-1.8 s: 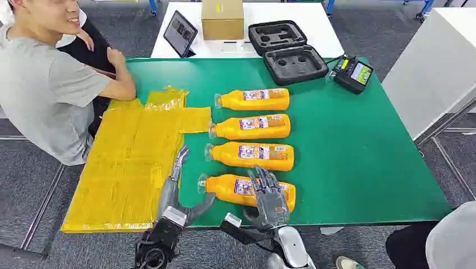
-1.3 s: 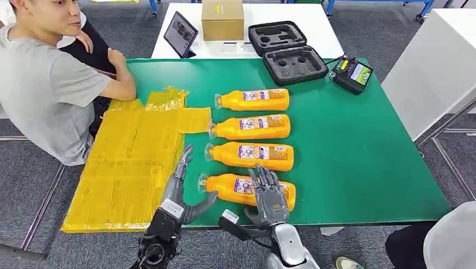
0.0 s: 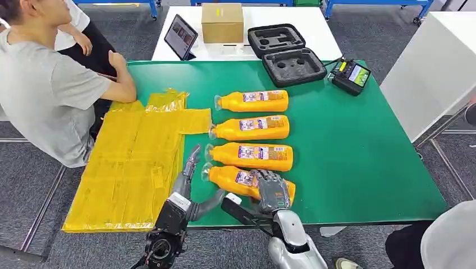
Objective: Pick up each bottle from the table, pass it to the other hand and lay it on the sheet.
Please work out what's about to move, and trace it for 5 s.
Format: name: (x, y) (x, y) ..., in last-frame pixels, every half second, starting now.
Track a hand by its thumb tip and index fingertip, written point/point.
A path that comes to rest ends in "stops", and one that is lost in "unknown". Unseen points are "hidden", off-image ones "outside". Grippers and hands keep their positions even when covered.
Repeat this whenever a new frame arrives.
orange detergent bottle: (251, 184) (250, 180) (250, 176) (249, 172) (252, 173) (253, 173) (243, 172) (231, 171) (220, 170) (209, 169) (197, 169)
left robot hand: (223, 191)/(199, 145) (223, 191)/(199, 146) (216, 184)/(189, 143) (197, 172)/(170, 146) (212, 183)/(188, 159) (220, 189)/(196, 164) (225, 188)/(200, 165) (230, 186)/(204, 165) (227, 180)/(200, 162) (222, 174)/(194, 159) (216, 168)/(187, 156)
right robot hand: (252, 201)/(253, 172) (254, 198)/(256, 169) (255, 195)/(259, 167) (256, 193)/(265, 167) (257, 194)/(270, 168) (257, 195)/(270, 170) (249, 194)/(261, 169) (239, 193)/(251, 168) (229, 197)/(240, 165) (218, 202)/(230, 162) (207, 207)/(220, 159)
human hand on the left: (109, 53)/(112, 51) (108, 54)/(111, 52) (106, 55)/(108, 52) (104, 52)/(105, 49) (101, 55)/(102, 52) (100, 56)/(102, 53) (102, 55)/(103, 52) stops

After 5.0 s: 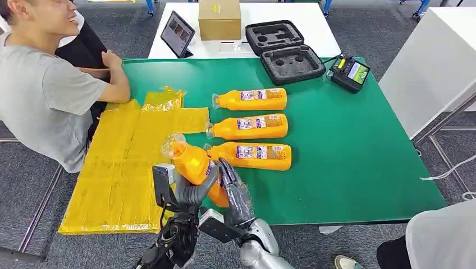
orange detergent bottle: (197, 169) (185, 161) (173, 154) (152, 145) (148, 148) (147, 156) (138, 160) (134, 161) (134, 161) (135, 157) (135, 155)
left robot hand: (216, 168)/(187, 156) (196, 169)/(179, 144) (175, 169)/(170, 131) (159, 160)/(159, 123) (160, 159)/(162, 129) (158, 166)/(162, 138) (149, 170)/(152, 143) (146, 171)/(148, 144) (146, 171)/(148, 144) (148, 168)/(148, 138) (150, 166)/(148, 134)
right robot hand: (207, 207)/(220, 159) (206, 213)/(220, 165) (205, 218)/(220, 171) (205, 221)/(221, 173) (207, 219)/(225, 170) (209, 215)/(230, 167) (211, 213)/(232, 166) (212, 213)/(233, 166) (212, 212)/(234, 165) (213, 210)/(235, 164) (214, 207)/(235, 162)
human hand on the left: (102, 54)/(106, 51) (101, 56)/(105, 53) (101, 58)/(104, 55) (101, 58)/(104, 55) (101, 56)/(105, 53) (102, 56)/(105, 53) (104, 55)/(108, 52) (117, 28)/(126, 28) (139, 39)/(150, 40) (153, 62)/(162, 62) (156, 65)/(165, 69)
human hand on the right: outside outside outside (431, 177)/(406, 182) (414, 178)/(386, 184) (390, 186)/(359, 196) (389, 191)/(356, 202) (391, 191)/(358, 203) (393, 188)/(360, 200) (395, 186)/(362, 196) (431, 182)/(402, 191)

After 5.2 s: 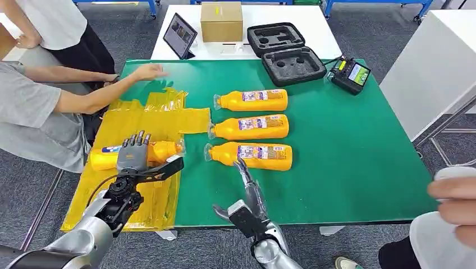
orange detergent bottle: (135, 155) (135, 155) (135, 161) (135, 162) stops
left robot hand: (150, 166)/(149, 134) (150, 166)/(150, 134) (165, 175)/(170, 143) (168, 179)/(172, 147) (173, 177)/(175, 143) (185, 173)/(180, 133) (206, 175)/(187, 129) (220, 169)/(195, 121) (213, 155)/(178, 112) (204, 146)/(162, 106) (206, 144)/(163, 104)
right robot hand: (214, 207)/(235, 161) (215, 207)/(235, 162) (216, 210)/(237, 165) (216, 212)/(237, 167) (217, 214)/(238, 168) (231, 206)/(251, 161) (266, 183)/(285, 143) (292, 172)/(304, 132) (293, 172)/(298, 133) (275, 170)/(276, 129) (257, 165)/(256, 123)
human hand on the left: (156, 65)/(167, 71) (74, 7)/(79, 1) (54, 26)/(55, 14) (59, 20)/(55, 20) (65, 19)/(57, 25) (74, 19)/(65, 24) (74, 18)/(64, 23) (68, 24)/(59, 30) (65, 36)/(57, 43) (70, 39)/(62, 47) (71, 38)/(62, 45)
far right human hand: outside outside outside outside outside outside outside outside (472, 56)/(453, 38) (457, 69)/(432, 53) (432, 84)/(407, 69)

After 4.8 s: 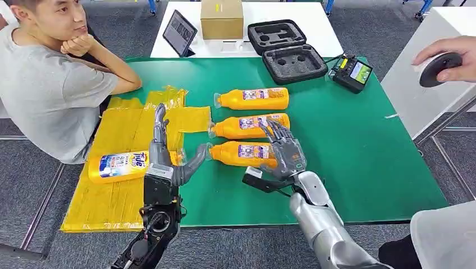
orange detergent bottle: (251, 155) (251, 155) (251, 155) (251, 155) (251, 155) (252, 152) (253, 151) (252, 147) (242, 148) (232, 141) (221, 146)
left robot hand: (205, 145)/(163, 105) (206, 143)/(164, 103) (207, 143)/(165, 103) (208, 143)/(165, 104) (208, 143)/(166, 104) (208, 141)/(166, 103) (208, 140)/(166, 101) (202, 135)/(159, 97) (195, 134)/(150, 102) (204, 153)/(173, 131) (211, 163)/(182, 140)
right robot hand: (262, 166)/(260, 124) (249, 163)/(250, 123) (251, 165)/(256, 127) (254, 166)/(262, 131) (261, 169)/(267, 136) (267, 167)/(270, 139) (269, 165)/(271, 140) (268, 163)/(273, 140) (259, 169)/(266, 145) (249, 170)/(259, 141) (238, 175)/(248, 143)
human hand on the left: (70, 39)/(62, 47) (71, 36)/(63, 43) (72, 25)/(70, 23) (72, 17)/(74, 7) (73, 18)/(71, 5) (81, 17)/(81, 3) (83, 18)/(83, 6) (69, 33)/(62, 34) (72, 35)/(64, 39) (73, 32)/(65, 36) (73, 30)/(65, 35)
far right human hand: (438, 77)/(413, 62) (422, 94)/(398, 80) (407, 94)/(388, 81) (396, 97)/(382, 84) (395, 103)/(382, 91) (391, 107)/(382, 95) (395, 102)/(386, 92) (422, 87)/(405, 87) (458, 73)/(432, 76) (472, 80)/(461, 88) (470, 97)/(453, 103)

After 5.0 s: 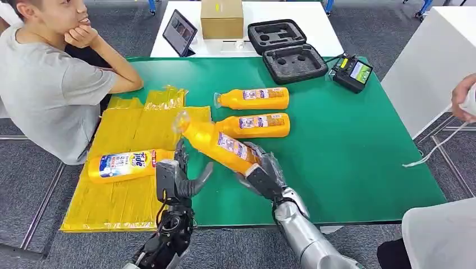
orange detergent bottle: (134, 165) (134, 165) (134, 165) (134, 165) (134, 165) (131, 154) (131, 131) (148, 94) stops
orange detergent bottle: (221, 146) (208, 153) (205, 154) (202, 153) (198, 152) (192, 152) (188, 151) (184, 150) (175, 148) (169, 147) (157, 141)
left robot hand: (211, 163)/(182, 140) (214, 159)/(183, 145) (219, 156)/(186, 145) (224, 158)/(190, 145) (221, 170)/(188, 149) (220, 172)/(184, 150) (220, 165)/(181, 149) (211, 161)/(176, 145) (187, 162)/(166, 136) (166, 164)/(160, 130) (150, 158)/(150, 123)
right robot hand: (238, 175)/(248, 143) (227, 182)/(235, 150) (221, 185)/(229, 152) (216, 186)/(223, 151) (211, 184)/(217, 149) (207, 184)/(214, 149) (204, 189)/(212, 151) (202, 202)/(212, 152) (207, 212)/(216, 163) (210, 221)/(219, 173) (210, 219)/(220, 172)
human hand on the left: (73, 30)/(65, 35) (74, 31)/(66, 36) (74, 31)/(66, 36) (70, 33)/(61, 37) (114, 79)/(116, 73) (126, 126)/(142, 115) (106, 137)/(131, 128) (122, 87)/(144, 77) (102, 42)/(112, 34) (82, 9)/(80, 5) (69, 15)/(62, 20)
human hand on the right: outside outside outside outside outside outside outside outside outside (399, 192)/(355, 200) (401, 183)/(361, 192)
far right human hand: (470, 97)/(453, 103) (469, 106)/(450, 114) (473, 110)/(460, 118) outside outside outside outside outside outside (473, 129)/(464, 115) outside

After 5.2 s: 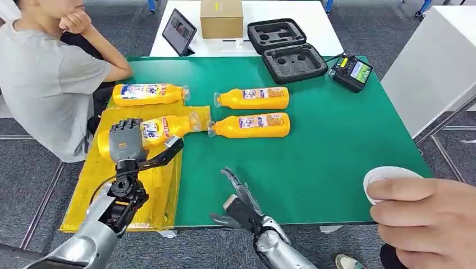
orange detergent bottle: (147, 134) (148, 137) (147, 139) (146, 143) (145, 147) (144, 147) (144, 148) stops
left robot hand: (143, 151)/(141, 119) (143, 152)/(144, 122) (141, 152)/(143, 123) (141, 156)/(142, 129) (140, 159)/(141, 136) (138, 160)/(139, 136) (139, 160)/(140, 137) (142, 159)/(142, 132) (144, 158)/(144, 128) (146, 158)/(148, 129) (154, 161)/(158, 132)
right robot hand: (210, 216)/(222, 170) (207, 211)/(220, 163) (210, 198)/(233, 149) (226, 189)/(256, 140) (242, 181)/(280, 130) (241, 179)/(278, 129) (242, 176)/(279, 128) (243, 176)/(280, 129) stops
human hand on the left: (67, 17)/(60, 23) (65, 19)/(58, 26) (67, 18)/(60, 24) (66, 20)/(58, 27) (65, 23)/(57, 30) (64, 23)/(56, 30) (64, 24)/(56, 30) stops
human hand on the right: (405, 181)/(367, 190) (402, 184)/(365, 195) (394, 175)/(361, 186) (395, 171)/(363, 181) (396, 166)/(364, 175) (394, 169)/(362, 179) (394, 168)/(361, 178) (399, 163)/(368, 173) (417, 158)/(390, 168) (473, 158)/(460, 163) outside

